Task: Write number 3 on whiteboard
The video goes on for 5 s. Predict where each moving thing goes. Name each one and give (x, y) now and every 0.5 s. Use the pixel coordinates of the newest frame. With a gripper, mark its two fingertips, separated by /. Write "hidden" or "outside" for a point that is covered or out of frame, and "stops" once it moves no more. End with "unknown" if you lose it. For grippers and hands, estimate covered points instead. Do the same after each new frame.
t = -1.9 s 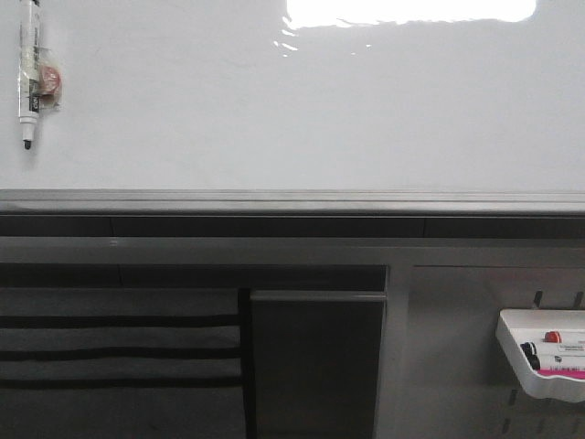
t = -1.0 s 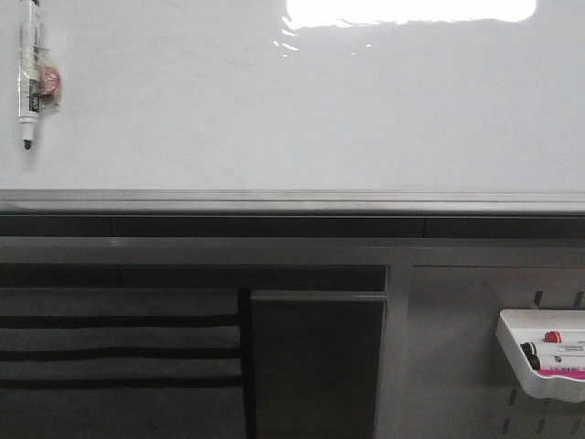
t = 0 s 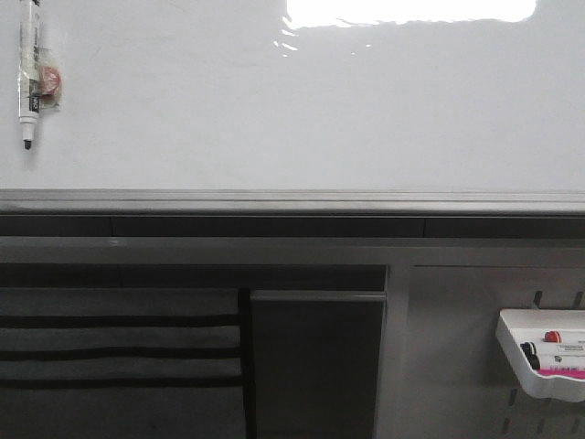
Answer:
whiteboard marker with taped red magnet: (33, 73) (33, 73) (33, 73) (33, 73) (33, 73) (33, 73) (41, 69) (51, 63) (80, 64) (164, 102) (174, 99)
left gripper: outside outside outside outside outside (51, 110)/(48, 71) (45, 112)/(40, 74) (38, 114)/(30, 77) (38, 134)/(28, 86) (73, 213)/(76, 123) (87, 205)/(90, 111)
right gripper: outside outside outside outside outside outside outside outside outside (426, 96)/(385, 60) (221, 107)/(196, 74)

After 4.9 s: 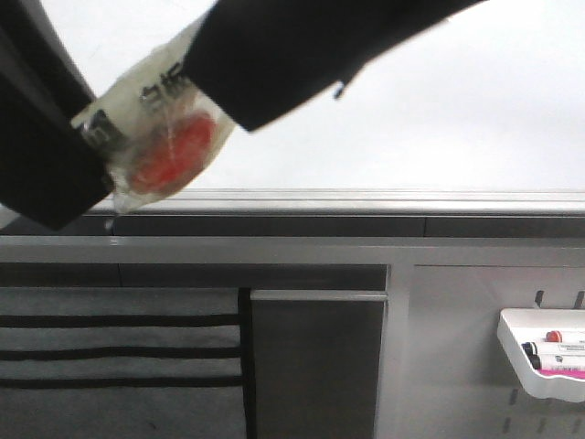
whiteboard marker with taped red magnet: (174, 99) (175, 99) (175, 98) (176, 95) (393, 0) (471, 13) (431, 16) (344, 18) (365, 54) (336, 104) (339, 99)
left gripper: (87, 205)/(90, 112) (88, 204)/(91, 110) (89, 203)/(91, 110) (85, 203)/(108, 87) outside outside outside outside outside outside outside
right gripper: (224, 106)/(199, 73) (210, 110)/(184, 76) (202, 111)/(176, 77) (205, 108)/(180, 74) outside (569, 11)/(552, 0) (486, 6)/(472, 0) (381, 8)/(369, 5) (389, 49)/(373, 38) (360, 99)/(342, 87) (370, 94)/(349, 76)

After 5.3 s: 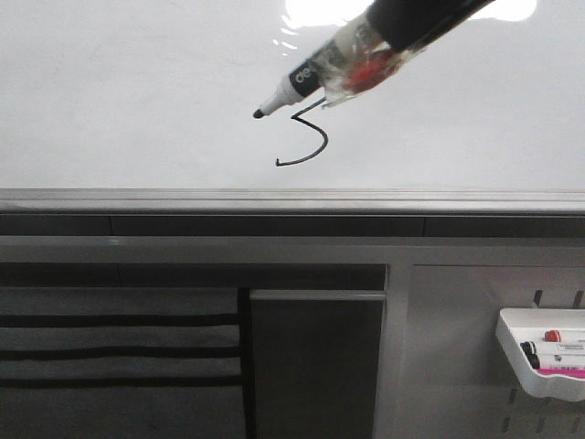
whiteboard marker with taped red magnet: (358, 53) (339, 34) (319, 15) (304, 0) (306, 0) (302, 0) (298, 0) (103, 29) (56, 67) (51, 76) (51, 76)
left gripper: outside outside outside (265, 51)/(272, 8) (276, 30)/(274, 0) (272, 29)/(270, 0) (268, 28)/(266, 0) (102, 64)/(95, 22) (62, 105)/(69, 68) (70, 122)/(77, 87) outside

